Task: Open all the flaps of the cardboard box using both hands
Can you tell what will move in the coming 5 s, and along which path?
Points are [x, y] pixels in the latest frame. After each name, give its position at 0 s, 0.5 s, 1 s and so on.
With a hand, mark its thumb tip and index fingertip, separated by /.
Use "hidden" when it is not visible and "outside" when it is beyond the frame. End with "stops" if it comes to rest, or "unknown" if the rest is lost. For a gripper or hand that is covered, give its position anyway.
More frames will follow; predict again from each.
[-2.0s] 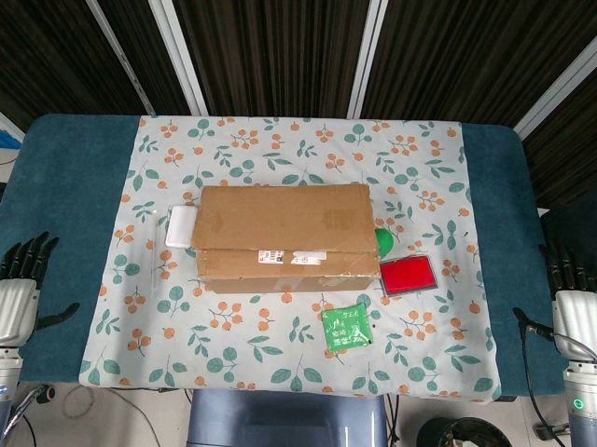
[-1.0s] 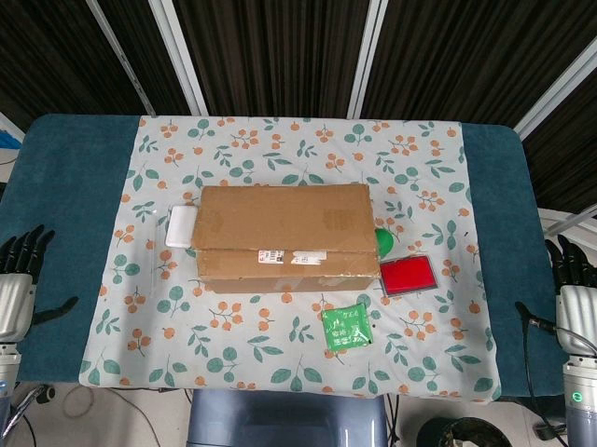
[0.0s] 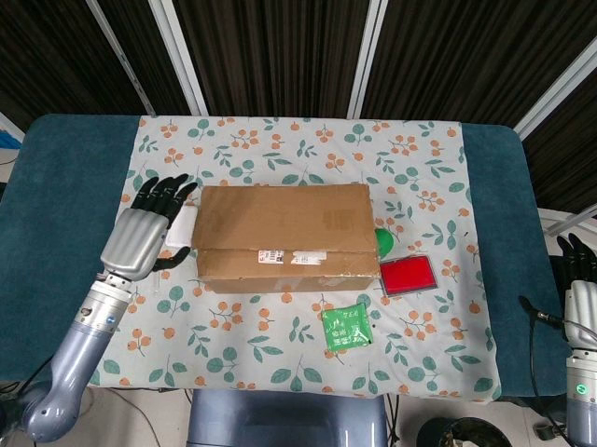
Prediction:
brown cardboard box: [286, 238] [286, 238] [286, 238] [286, 229] [285, 209] [286, 238] stops
left robot hand: [188, 249]/[196, 184] [211, 256]/[226, 195] [217, 240]/[239, 176] [216, 168]/[231, 107] [202, 127]/[215, 66] [201, 139]/[210, 80] [158, 192]/[152, 128] [90, 245]/[68, 183] [75, 263]/[51, 203] stops
right robot hand: [521, 298]/[559, 237] [521, 296]/[561, 237] [524, 294]/[565, 237] [526, 293]/[569, 236] [528, 293]/[571, 236] [523, 294]/[565, 237] [524, 295]/[564, 237] [527, 293]/[564, 234] [515, 251]/[527, 198] [425, 194]/[403, 157] [364, 176]/[344, 156]

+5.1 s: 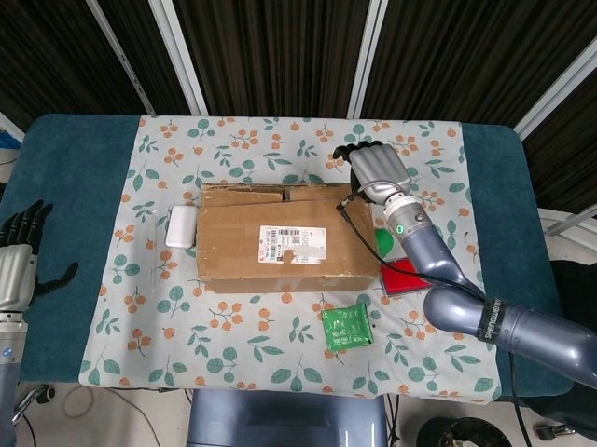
brown cardboard box: [286, 238] [286, 238] [286, 238] [286, 238] [286, 238] [286, 238] [286, 238] [286, 239] [286, 241] [286, 248] [286, 253]
right robot hand: [354, 174]/[335, 156] [344, 188]/[329, 176] [339, 198]/[325, 188] [334, 201]/[321, 194] [331, 197]/[318, 193] [327, 197]/[315, 192] [320, 200]/[308, 195] [319, 211]/[307, 206] [324, 234]/[312, 229] [320, 259]/[306, 257] [308, 273]/[293, 271]

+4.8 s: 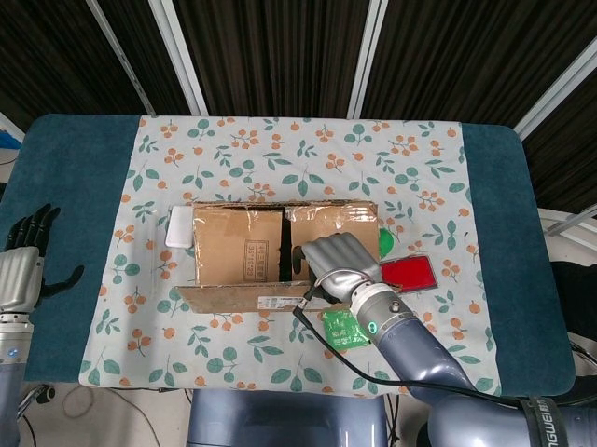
left robot hand: [82, 266]/[59, 210] [82, 266]/[60, 210] [81, 266]/[59, 209] [81, 266]/[60, 208] [85, 265]/[66, 207] [92, 260]/[80, 202] [125, 241]/[137, 190] [206, 226]/[245, 190] [270, 237]/[311, 212] [291, 250]/[329, 231] [291, 256]/[326, 240]
right robot hand: [312, 271]/[298, 272] [302, 274]/[287, 270] [299, 269]/[286, 265] [334, 262]/[325, 249] [439, 264]/[447, 214] [510, 274]/[535, 209] [519, 276]/[551, 219] [523, 274]/[561, 219] [526, 274]/[568, 219] [530, 273]/[573, 219] [532, 273]/[574, 219]

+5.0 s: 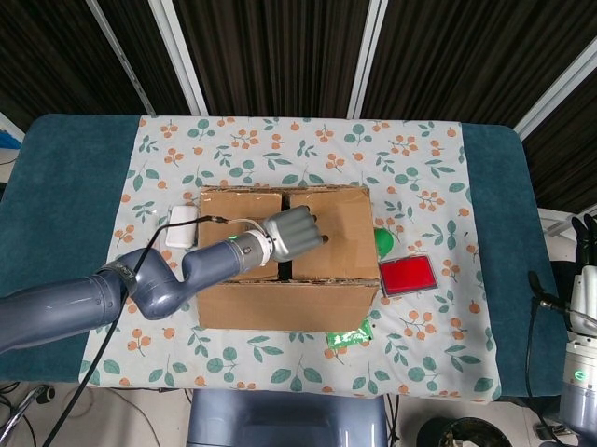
brown cardboard box: [286, 256] [285, 256] [278, 258] [273, 258] [272, 258] [272, 258] [268, 258] [259, 257] [256, 258] [262, 259] [264, 259]
left robot hand: [292, 256]/[326, 239] [280, 260]/[312, 245] [270, 255]/[300, 241] [261, 247]/[291, 231] [247, 240]/[275, 221] [226, 235]/[253, 214] [193, 237]/[222, 214] [145, 241]/[175, 216] [98, 256]/[129, 227] [66, 270]/[100, 236] [49, 274]/[43, 225]
right robot hand: [532, 273]/[574, 219] [535, 271]/[577, 218] [537, 269]/[577, 218] [536, 269]/[576, 218] [534, 270]/[574, 219] [534, 270]/[574, 219] [532, 270]/[571, 219] [529, 271]/[567, 220] [527, 272]/[564, 221] [525, 272]/[563, 222] [488, 256]/[504, 198]

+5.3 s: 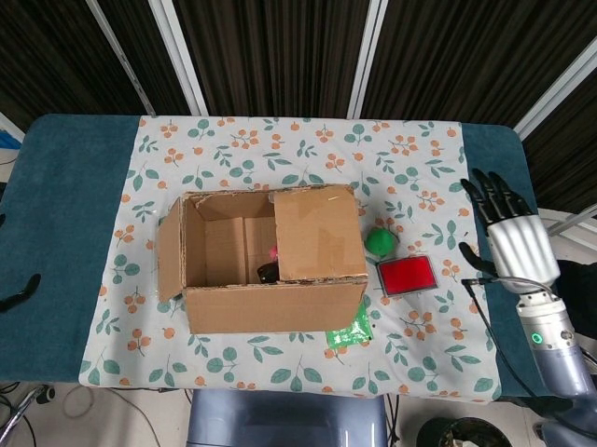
brown cardboard box: [265, 259] [265, 259] [265, 259] [265, 259] [265, 259] [265, 259] [266, 258] [269, 257] [275, 252] [278, 247] [282, 244]
left robot hand: [38, 277]/[4, 217] [42, 277]/[7, 219] [42, 277]/[6, 219] [42, 277]/[6, 218] [43, 277]/[7, 218] [46, 277]/[10, 218] [49, 278]/[14, 219] [51, 279]/[17, 220] stops
right robot hand: [462, 244]/[463, 181] [365, 257]/[325, 202] [286, 268]/[252, 242] [264, 275]/[235, 248] [271, 274]/[249, 255] [280, 273]/[263, 260] [288, 271]/[272, 258] [298, 268]/[283, 254] [312, 262]/[298, 243] [323, 254]/[310, 233] [347, 240]/[335, 218]

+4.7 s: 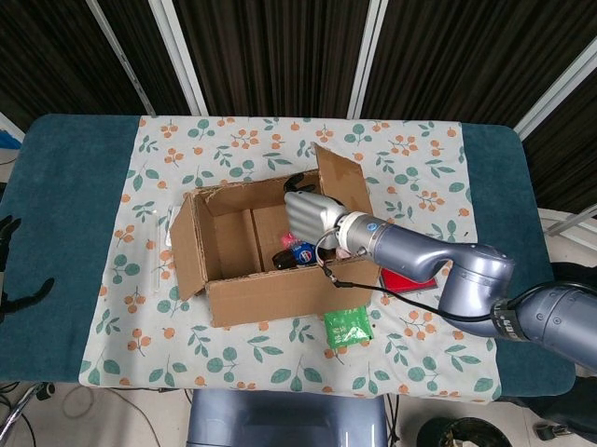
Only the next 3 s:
brown cardboard box: [280, 245] [283, 244] [289, 240] [293, 238] [289, 241] stops
left robot hand: [52, 279]/[20, 220] [53, 280]/[21, 221] [53, 280]/[21, 221] [53, 280]/[20, 221] [52, 280]/[20, 221] [48, 283]/[18, 223] [46, 294]/[20, 231]
right robot hand: [329, 250]/[316, 228] [358, 233]/[347, 210] [379, 221]/[373, 199] [401, 207]/[397, 185] [418, 197]/[403, 170] [456, 222]/[443, 166] [495, 283]/[504, 212]

